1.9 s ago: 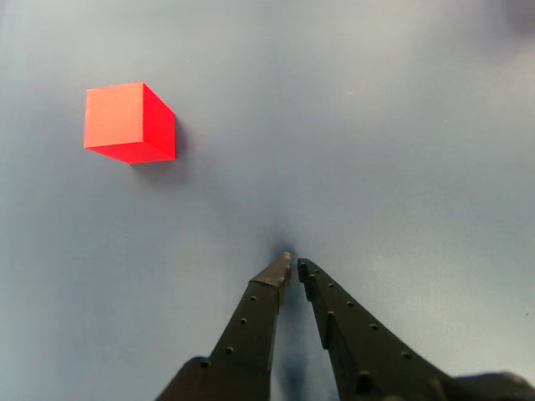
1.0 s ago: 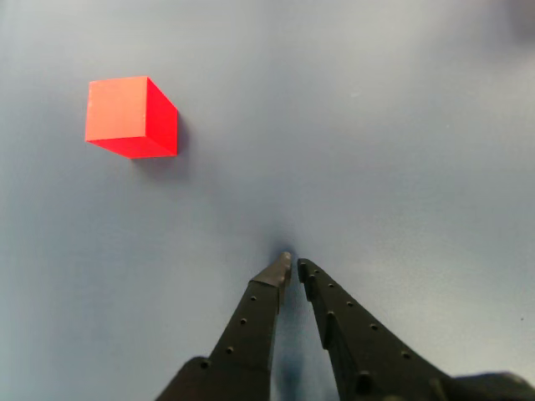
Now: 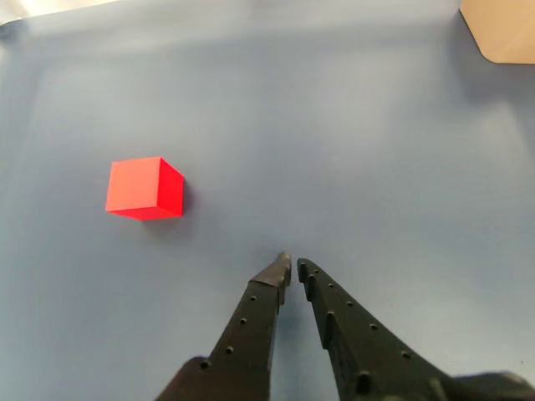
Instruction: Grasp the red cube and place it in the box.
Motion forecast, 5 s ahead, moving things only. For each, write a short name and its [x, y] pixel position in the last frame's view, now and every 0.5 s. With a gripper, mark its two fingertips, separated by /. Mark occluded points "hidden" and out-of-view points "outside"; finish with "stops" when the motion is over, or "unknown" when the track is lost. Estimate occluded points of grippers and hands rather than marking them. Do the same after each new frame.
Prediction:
red cube: [145, 189] [188, 200] [232, 212] [273, 195] [284, 195] [267, 225] [257, 245] [240, 234] [236, 242] [231, 252] [243, 257]
black robot gripper: [285, 254]/[302, 261] [285, 254]/[302, 261] [285, 254]/[302, 261] [252, 252]/[302, 261] [200, 254]/[302, 261] [169, 259]/[302, 261] [156, 262]/[302, 261] stops

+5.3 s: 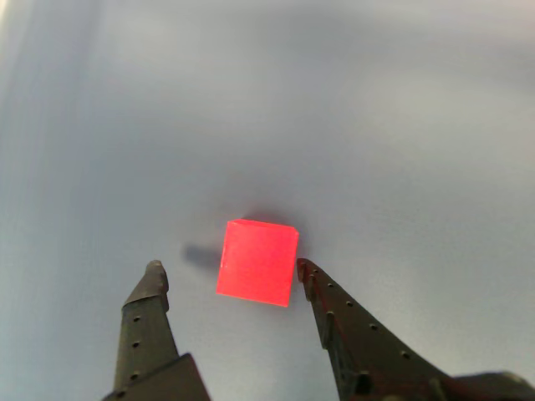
red cube: [258, 261] [265, 270] [268, 262] stops
black robot gripper: [155, 262]/[302, 261] [155, 262]/[302, 261] [227, 251]/[302, 261] stops

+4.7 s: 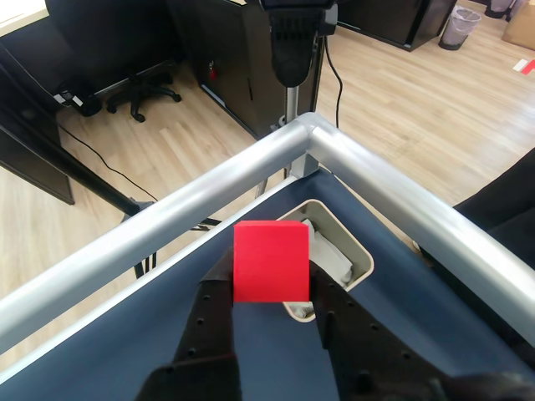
red cube: [271, 261] [271, 261] [271, 261] [271, 261] [271, 261] [269, 261] [272, 264] [275, 268] [278, 272] [357, 237] [436, 203]
black robot gripper: [231, 250]/[303, 261] [231, 250]/[303, 261] [231, 250]/[303, 261] [231, 250]/[303, 261] [231, 250]/[303, 261] [230, 250]/[303, 261] [218, 251]/[302, 261] [204, 253]/[302, 261] [189, 255]/[302, 261] [226, 254]/[302, 261] [263, 254]/[302, 261]

